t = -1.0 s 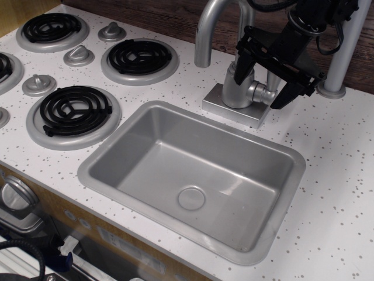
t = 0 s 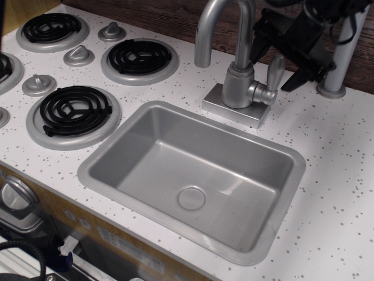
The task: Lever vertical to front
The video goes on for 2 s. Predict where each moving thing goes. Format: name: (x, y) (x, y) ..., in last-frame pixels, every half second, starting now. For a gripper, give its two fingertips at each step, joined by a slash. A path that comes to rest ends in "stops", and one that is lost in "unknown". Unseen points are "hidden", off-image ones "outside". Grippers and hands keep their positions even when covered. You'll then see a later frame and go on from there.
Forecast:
silver faucet lever: (272, 80) (272, 80) (272, 81) (267, 92) (263, 104)
black robot gripper: (252, 63)/(282, 90) (264, 61)/(288, 84) (267, 63)/(282, 77) (257, 84)/(273, 96) (248, 109)/(265, 120)

